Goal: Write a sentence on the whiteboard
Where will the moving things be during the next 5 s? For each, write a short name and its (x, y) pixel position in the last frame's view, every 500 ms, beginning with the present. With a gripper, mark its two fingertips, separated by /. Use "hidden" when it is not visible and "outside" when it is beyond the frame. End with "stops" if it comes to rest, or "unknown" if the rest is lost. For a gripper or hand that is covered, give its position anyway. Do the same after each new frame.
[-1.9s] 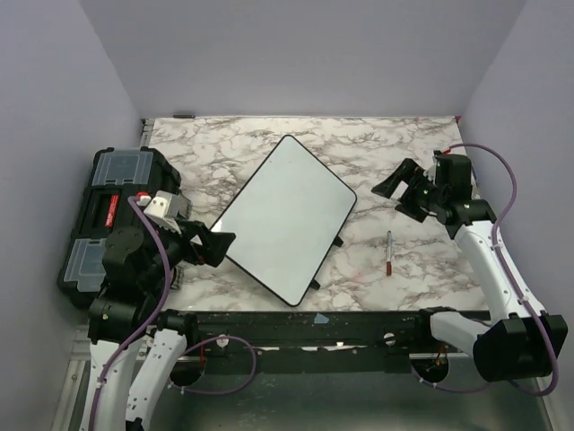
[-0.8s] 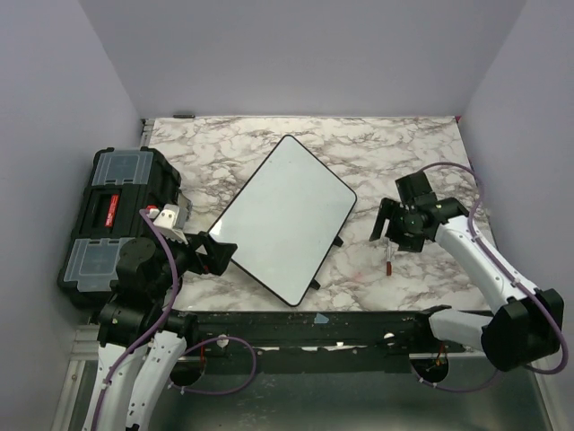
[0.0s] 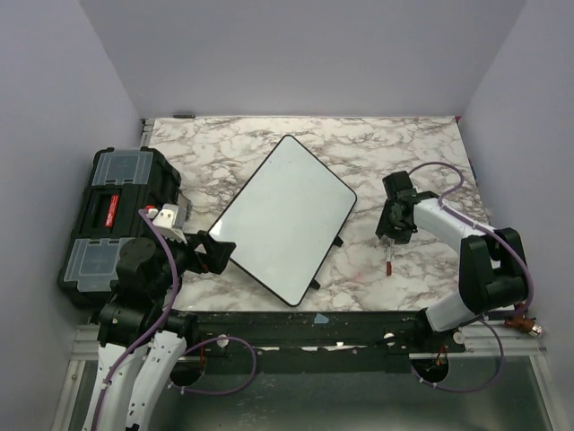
white marker pen: (389, 251) (387, 251) (387, 238) (385, 226) (384, 215) (382, 209) (380, 199) (379, 193) stops
red marker cap: (388, 268) (386, 268) (381, 254) (374, 239) (370, 225) (366, 215) (363, 203) (363, 197) stops
robot's left gripper: (205, 236)/(234, 242) (206, 236)/(235, 242) (206, 236)/(235, 242) (207, 236)/(235, 240) (224, 228)/(246, 237) (262, 211)/(279, 223) (310, 196)/(326, 207) (341, 187)/(355, 196) (352, 187)/(366, 195) (359, 191)/(370, 198) (363, 191)/(369, 195)
robot's right gripper: (382, 237)/(395, 241) (389, 238)/(392, 239) (394, 225)/(394, 225) (399, 206)/(400, 206) (403, 204)/(403, 205) (398, 204)/(399, 204) (396, 190)/(396, 191) (396, 189)/(396, 190) stops

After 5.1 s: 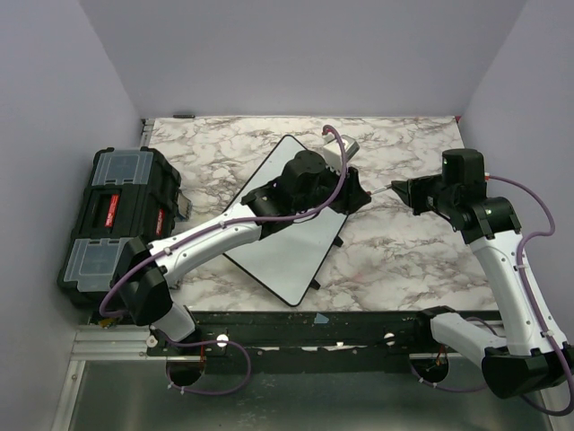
white marker pen: (378, 190) (378, 190) (378, 190) (378, 190) (373, 184) (362, 177) (347, 177) (339, 183) (342, 185) (346, 183) (352, 181)
robot's left gripper: (362, 192)/(370, 197) (364, 191)/(372, 197) (365, 192)/(371, 196) (367, 193)/(369, 194) (365, 191)/(367, 192) (350, 183)/(353, 184) (332, 180)/(334, 182) (320, 185)/(321, 187) (328, 187)/(329, 189) (338, 184)/(339, 186) (343, 181)/(344, 183)
robot's right gripper: (395, 185)/(395, 186) (394, 186)/(394, 186) (394, 186)/(394, 186) (393, 187)/(393, 188) (392, 163)/(398, 197) (386, 160)/(404, 181) (373, 166)/(390, 169) (365, 176)/(370, 166) (366, 176)/(361, 164) (365, 178)/(361, 170) (364, 181)/(361, 174)

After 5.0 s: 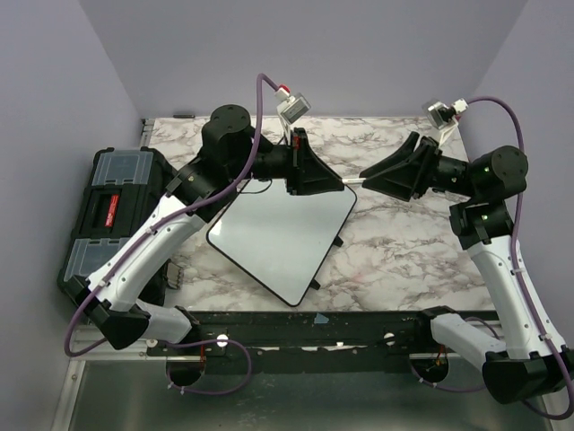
white marker pen: (352, 181) (355, 180) (357, 177) (358, 176) (358, 175) (360, 178) (362, 182) (364, 186) (365, 188) (366, 188) (362, 191)
robot's left gripper: (343, 181)/(344, 183) (348, 180)/(348, 181) (350, 177)/(350, 179) (351, 176)/(351, 178) (351, 175)/(352, 176) (352, 175)/(352, 177) (335, 165)/(344, 177) (326, 183)/(331, 190) (336, 184)/(339, 188) (342, 187)/(343, 188) (336, 188)/(337, 189)
robot's right gripper: (364, 181)/(361, 174) (363, 181)/(360, 175) (362, 179)/(360, 174) (361, 176)/(359, 173) (361, 176)/(360, 173) (361, 176)/(361, 175) (360, 179)/(360, 178) (362, 185)/(361, 184) (361, 186)/(361, 185) stops

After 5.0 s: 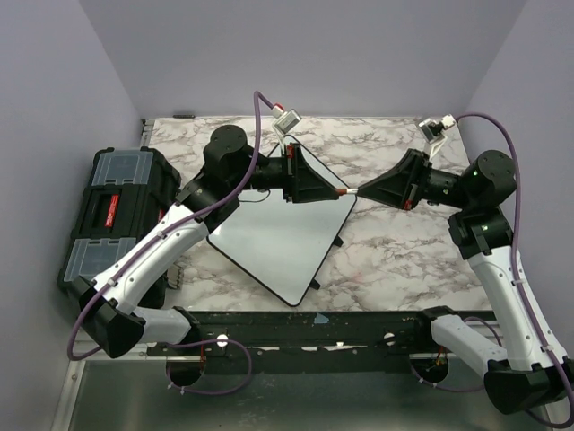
white marker pen: (362, 191) (364, 193) (373, 183) (401, 168) (415, 166) (415, 171) (412, 180) (409, 190) (409, 189) (412, 184) (412, 180)
red marker cap: (337, 191) (314, 187) (311, 194) (334, 215) (356, 225) (370, 230) (378, 237) hidden hidden (382, 255) (382, 255)
robot's left gripper: (336, 188)/(337, 189) (314, 186)/(315, 187) (311, 194)/(313, 194) (331, 215)/(334, 216) (356, 230)/(359, 231) (369, 229)/(372, 230) (375, 239)/(377, 240) (371, 240)/(374, 241) (368, 240)/(376, 244) (361, 239)/(378, 248) (340, 232)/(356, 245)
robot's right gripper: (359, 189)/(359, 188) (362, 191)/(363, 190) (369, 180)/(370, 180) (397, 166)/(399, 167) (411, 162)/(412, 162) (413, 166)/(415, 167) (409, 175)/(411, 176) (403, 186)/(405, 187) (403, 186)/(405, 187) (406, 184)/(407, 184) (409, 174)/(410, 174)

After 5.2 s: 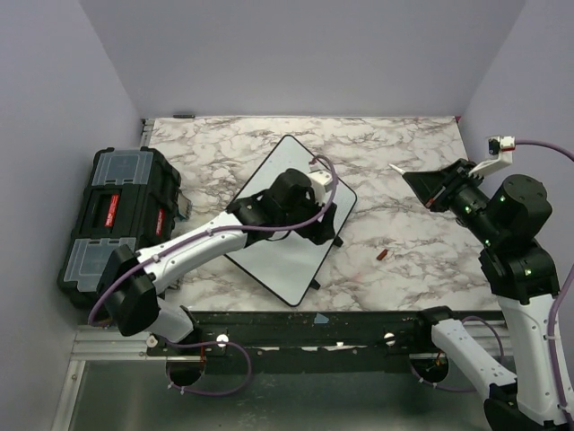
black-framed whiteboard: (285, 219) (285, 219) (285, 219) (286, 219) (295, 220) (305, 221) (308, 222) stops
white marker pen: (411, 178) (401, 181) (390, 189) (383, 194) (378, 202) (372, 207) (339, 218) (286, 236) (272, 238) (266, 240) (267, 241)
robot's left gripper: (318, 223)/(334, 234) (249, 187)/(271, 193) (239, 188)/(255, 189) (247, 199)/(255, 199) (262, 198)/(268, 199) (276, 195)/(281, 197) (276, 195)/(281, 197) (277, 195)/(281, 197) stops
robot's right gripper: (407, 173)/(409, 173) (393, 179)/(395, 179) (389, 183)/(390, 183) (377, 191)/(378, 191) (374, 200)/(375, 200) (370, 209)/(371, 208) (328, 210)/(330, 209) (282, 229)/(283, 228) (262, 241)/(264, 239) stops

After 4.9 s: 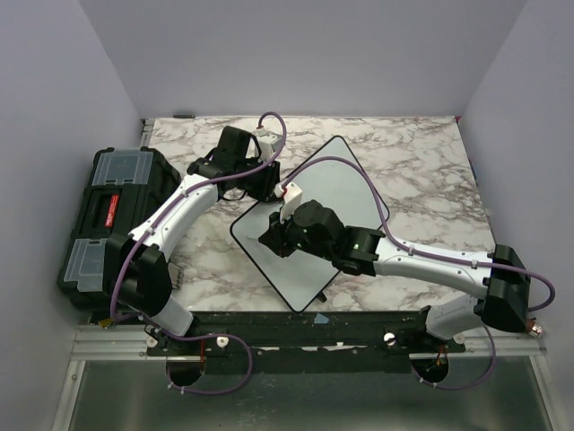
white marker pen: (266, 240) (271, 244) (273, 245) (271, 235) (273, 237) (277, 240) (275, 233) (277, 230) (284, 231) (290, 234) (294, 236)
robot's right gripper: (260, 238)/(262, 236) (266, 242)/(267, 241) (268, 243)/(270, 242) (266, 231)/(268, 230) (270, 235)/(272, 233) (273, 237)/(275, 236) (269, 228)/(271, 227) (272, 227)/(274, 226) (278, 229)/(281, 228) (287, 232)/(289, 231) (289, 232)/(291, 231)

